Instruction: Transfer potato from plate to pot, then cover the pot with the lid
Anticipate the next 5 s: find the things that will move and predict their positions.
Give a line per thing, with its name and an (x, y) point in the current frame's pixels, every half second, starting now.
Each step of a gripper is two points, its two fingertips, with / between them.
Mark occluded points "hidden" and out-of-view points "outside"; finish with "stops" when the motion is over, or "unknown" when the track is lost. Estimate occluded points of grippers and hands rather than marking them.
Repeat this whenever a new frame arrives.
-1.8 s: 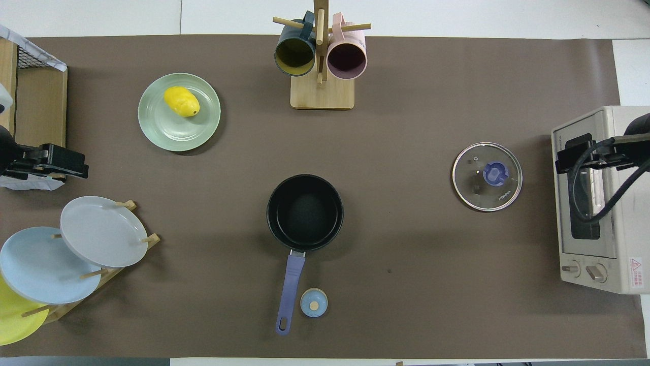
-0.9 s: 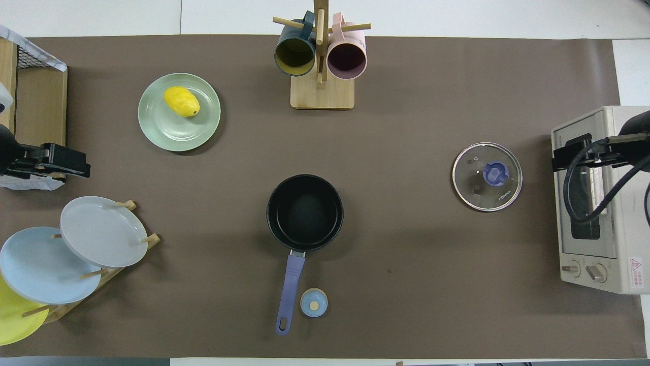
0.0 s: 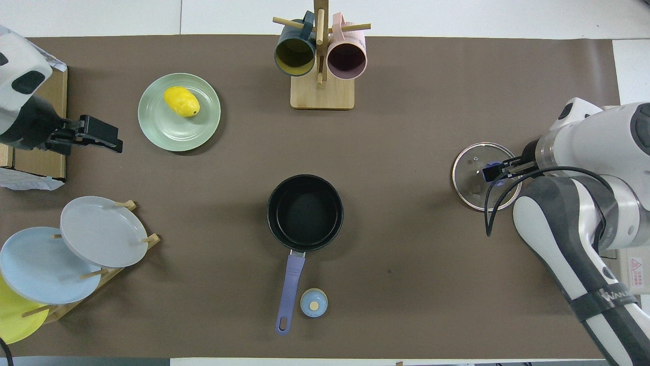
yellow potato: (182, 101) (182, 101) (182, 101) (183, 103) (180, 105) (175, 92) (215, 140) (289, 208) (305, 222) hidden hidden
glass lid with blue knob: (486, 177) (486, 177) (486, 177) (486, 177) (486, 177) (486, 177) (487, 179) (474, 172) (462, 176) (449, 178) (435, 181)
robot's left gripper: (116, 145)/(67, 148) (163, 96)/(122, 104) (187, 84)/(153, 99) (193, 88)/(163, 107) (187, 95)/(167, 107) (182, 80)/(161, 94) (226, 122)/(197, 136) (301, 196)/(275, 203) (313, 210)/(288, 213) (321, 216)/(297, 218) (322, 221)/(298, 221)
robot's right gripper: (528, 160)/(489, 172) (514, 163)/(478, 175) (515, 165)/(480, 177) (513, 165)/(478, 177) (511, 165)/(478, 176) (507, 166)/(480, 175) (508, 167)/(483, 176) (496, 155)/(469, 166) (485, 159)/(454, 170) (453, 168)/(421, 178) (445, 168)/(413, 177)

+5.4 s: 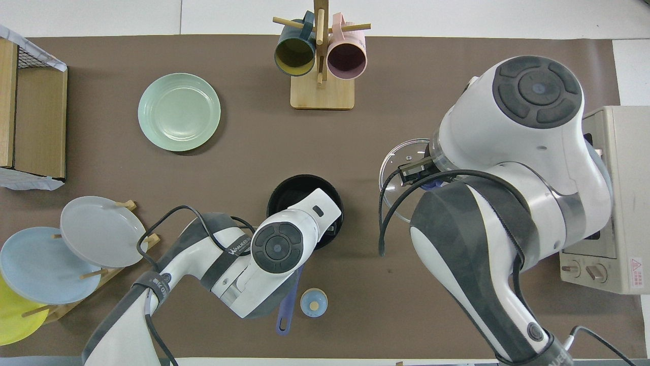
glass lid with blue knob: (424, 183) (398, 182) hidden hidden (307, 211) stops
robot's left gripper: (322, 220)/(292, 219) (276, 181)/(230, 181) (139, 152)/(88, 151) (123, 161)/(73, 161) (120, 162)/(68, 162) (86, 158)/(28, 157) (82, 161)/(24, 161) (78, 171)/(18, 171) (79, 162)/(20, 163) (72, 159)/(13, 160) (71, 159)/(12, 160)
robot's right gripper: (445, 168)/(413, 177) (430, 165)/(398, 174) (347, 199)/(315, 205) (320, 205)/(290, 211) (319, 205)/(291, 211) (317, 208)/(290, 216) (317, 206)/(290, 213) (318, 205)/(289, 213) (329, 194)/(289, 205) (390, 165)/(343, 169) (548, 161)/(489, 166)

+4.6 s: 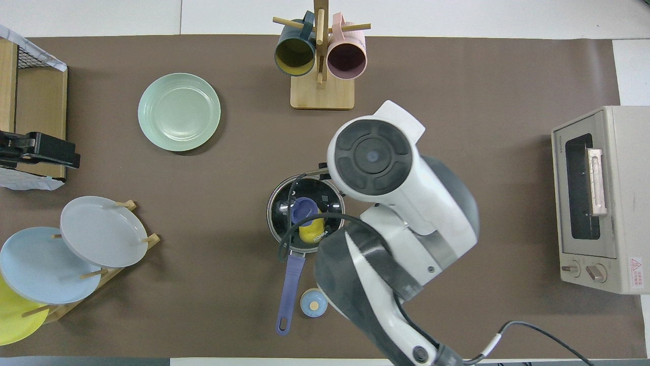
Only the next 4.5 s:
robot's right gripper: (402, 163)/(354, 167) (559, 162)/(499, 168) (605, 173)/(546, 177) (625, 169)/(566, 173) (618, 170)/(559, 174) (617, 170)/(558, 174) (613, 170)/(555, 175) (619, 169)/(561, 173) stops

